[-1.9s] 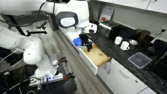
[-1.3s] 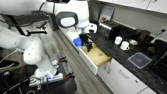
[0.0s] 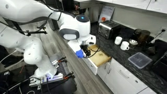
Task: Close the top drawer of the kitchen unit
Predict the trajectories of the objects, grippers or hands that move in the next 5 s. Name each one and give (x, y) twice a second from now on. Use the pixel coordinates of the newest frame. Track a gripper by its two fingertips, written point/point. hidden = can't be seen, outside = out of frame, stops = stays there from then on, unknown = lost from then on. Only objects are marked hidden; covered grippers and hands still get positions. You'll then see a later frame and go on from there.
wooden drawer with white front: (94, 57) (94, 57) (94, 57) (94, 57) (94, 57) (94, 57) (95, 57) (95, 57) (96, 56) (97, 56) (98, 55)
gripper: (87, 56)/(81, 50) (86, 57)/(79, 52) (86, 57)/(79, 53) (85, 56)/(78, 54) (83, 57)/(77, 55) (82, 58)/(75, 57) (82, 58)/(76, 58) (85, 57)/(78, 57) (86, 56)/(80, 56) (87, 55)/(81, 56) (89, 53)/(83, 55)

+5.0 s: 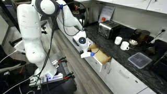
gripper: (89, 53)/(83, 55) (92, 51)/(86, 53) (91, 55)/(85, 56) (93, 55)/(86, 55) (96, 58)/(89, 57) (90, 60)/(84, 57) (82, 60)/(78, 55) (80, 61)/(77, 56) (84, 60)/(80, 56) (85, 56)/(82, 52) (85, 57)/(82, 53)

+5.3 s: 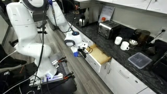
wooden drawer with white front: (97, 56) (97, 56) (97, 56) (97, 56) (97, 56) (98, 55) (99, 55) (100, 54) (101, 53) (103, 52) (104, 52)
gripper: (85, 58)/(82, 54) (85, 57)/(82, 53) (86, 56)/(83, 52) (86, 57)/(83, 53) (87, 59)/(83, 55) (89, 61)/(85, 57) (92, 60)/(88, 57) (93, 59)/(89, 56) (96, 57)/(91, 54) (97, 56)/(93, 53) (99, 55)/(94, 53)

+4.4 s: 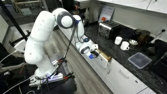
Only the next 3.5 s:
gripper: (97, 56)/(92, 53) (98, 55)/(94, 53) (100, 54)/(95, 52) (99, 54)/(95, 52) (99, 52)/(94, 50) (94, 50)/(90, 48) (88, 49)/(84, 46) (83, 46)/(79, 42)

